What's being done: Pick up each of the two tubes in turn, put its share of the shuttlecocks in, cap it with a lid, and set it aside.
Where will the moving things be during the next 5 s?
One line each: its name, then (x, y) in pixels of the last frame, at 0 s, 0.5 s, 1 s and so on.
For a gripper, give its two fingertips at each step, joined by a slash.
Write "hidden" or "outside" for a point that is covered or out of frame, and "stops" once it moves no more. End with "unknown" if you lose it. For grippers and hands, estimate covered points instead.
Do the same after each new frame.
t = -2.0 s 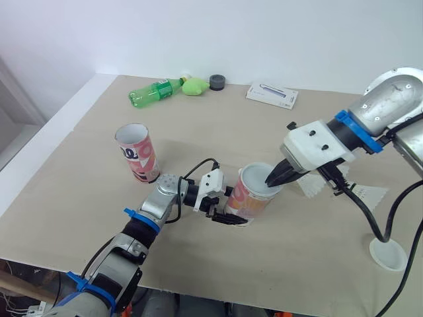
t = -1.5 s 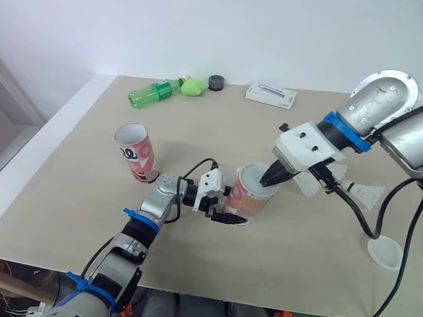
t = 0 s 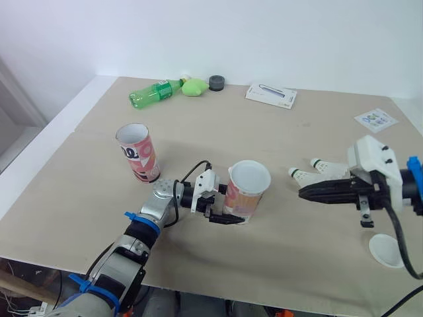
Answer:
pink and orange tube: (245, 193) (245, 193) (245, 193) (244, 191) (243, 190) (298, 165) hidden hidden (419, 192) (417, 188) (415, 186)
white round lid: (250, 177) (250, 177) (250, 177) (249, 175) (249, 173) (314, 145) hidden hidden hidden hidden hidden
left gripper: (245, 192)/(245, 220) (220, 192)/(220, 223) (195, 191)/(195, 225) (187, 189)/(192, 223) (179, 187)/(189, 220) (196, 182)/(205, 216) (213, 178)/(221, 209) (223, 171)/(232, 200) (228, 164)/(239, 191) stops
right gripper: (299, 191)/(299, 195) (288, 198)/(284, 215) (278, 205)/(270, 235) (261, 198)/(251, 226) (244, 192)/(233, 217) (286, 168)/(271, 189) outside outside (417, 178)/(397, 190) (413, 174)/(392, 187) (411, 172)/(391, 185)

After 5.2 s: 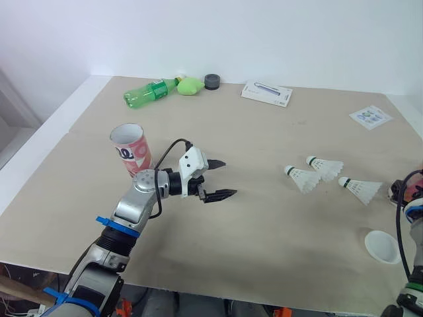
pink tube with dark lettering: (135, 152) (135, 152) (135, 152) (135, 152) (135, 152) (133, 150) (132, 149) (132, 148) (136, 145) (156, 159) (172, 171)
left gripper: (226, 164)/(237, 191) (227, 162)/(239, 190) (202, 172)/(215, 194) (165, 205)/(181, 229) (108, 209)/(136, 216) (118, 186)/(146, 193) (128, 163)/(155, 169) (131, 159)/(158, 166) (134, 157)/(159, 164) (154, 168)/(173, 183) (173, 178)/(186, 197)
right gripper: (412, 171)/(392, 184) (420, 179)/(395, 196) (358, 172)/(327, 190) (261, 180)/(251, 209) (247, 180)/(235, 205) (244, 181)/(230, 207) (240, 182)/(226, 210) (242, 179)/(226, 206) (242, 178)/(226, 205) (249, 174)/(232, 199) (254, 171)/(237, 198)

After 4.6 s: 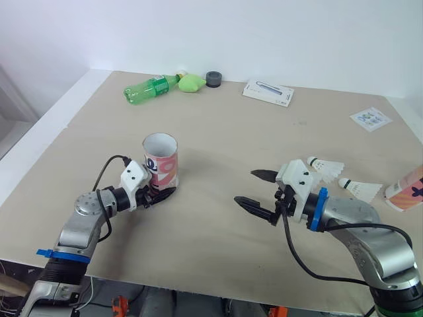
pink tube with dark lettering: (161, 162) (174, 173) (187, 181) (197, 184) (207, 187) (217, 186) (224, 183) (227, 182) (229, 182) (230, 182) (235, 184)
white shuttlecock: (305, 179) hidden hidden hidden (305, 179) (305, 179) (305, 179) (301, 176) (292, 168) (282, 161) hidden
left gripper: (159, 171)/(176, 188) (176, 179)/(189, 200) (190, 186)/(197, 208) (197, 190)/(200, 212) (204, 193)/(202, 216) (212, 193)/(209, 215) (218, 191)/(214, 213) (220, 190)/(216, 211) (220, 191)/(216, 211) (221, 191)/(216, 211) (226, 192)/(221, 213)
right gripper: (251, 172)/(234, 198) (255, 171)/(238, 198) (268, 171)/(251, 198) (296, 174)/(278, 199) (324, 176)/(304, 201) (322, 180)/(303, 199) (313, 182)/(292, 196) (304, 179)/(283, 189) (296, 176)/(283, 183) (288, 172)/(283, 176) (314, 180)/(306, 185)

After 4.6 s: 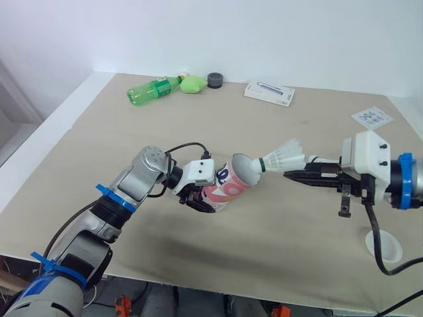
pink tube with dark lettering: (231, 182) (237, 185) (243, 187) (249, 190) (251, 190) (249, 191) (247, 190) (247, 190) (246, 189) stops
white shuttlecock: hidden hidden hidden (363, 191) (363, 191) (363, 191) (364, 187) (369, 193) (320, 188) (271, 183) (250, 181)
left gripper: (221, 191)/(216, 211) (227, 193)/(222, 214) (233, 195)/(228, 216) (239, 197)/(235, 219) (241, 199)/(238, 221) (241, 200)/(237, 223) (239, 199)/(235, 221) (238, 199)/(235, 222) (237, 198)/(233, 221) (235, 197)/(232, 219) (234, 196)/(231, 218)
right gripper: (286, 171)/(284, 174) (321, 182)/(312, 188) (355, 193)/(341, 201) (390, 205)/(369, 214) (392, 203)/(373, 209) (380, 196)/(362, 202) (362, 191)/(358, 193) (368, 200)/(364, 203) (330, 186)/(329, 201) (292, 173)/(294, 198) (318, 169)/(310, 195)

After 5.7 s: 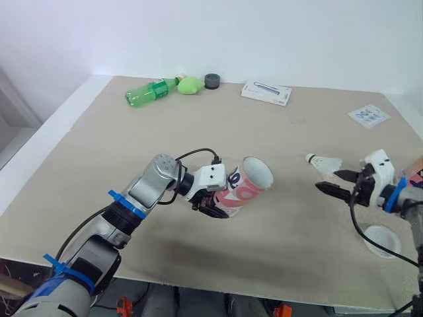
pink tube with dark lettering: (242, 187) (240, 187) (239, 186) (240, 187) (241, 187) (243, 187) (245, 188) (244, 188) (243, 188) (245, 191) (248, 195)
white shuttlecock: (328, 168) (317, 164) (304, 161) (280, 168) (257, 176) (254, 177) (256, 177) hidden hidden hidden hidden
left gripper: (233, 195)/(229, 217) (231, 195)/(228, 217) (230, 195)/(227, 217) (231, 195)/(228, 218) (232, 196)/(229, 218) (234, 196)/(231, 219) (236, 196)/(233, 219) (235, 196)/(232, 219) (234, 196)/(231, 218) (238, 198)/(236, 221) (243, 201)/(242, 225)
right gripper: (333, 172)/(315, 184) (322, 168)/(312, 175) (309, 165)/(306, 169) (292, 166)/(292, 180) (276, 168)/(278, 191) (288, 161)/(289, 182) (284, 166)/(284, 175) (253, 174)/(255, 178) (237, 184)/(240, 188) (269, 190)/(271, 198) (312, 193)/(312, 206)

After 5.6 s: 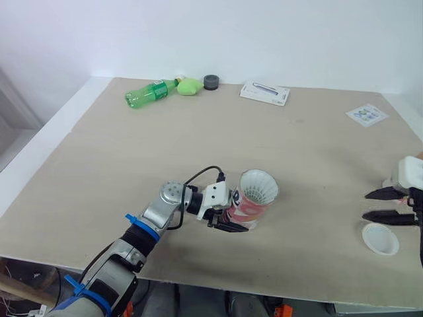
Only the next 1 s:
right gripper: (364, 197)/(362, 216) (368, 205)/(365, 228) (372, 213)/(369, 240)

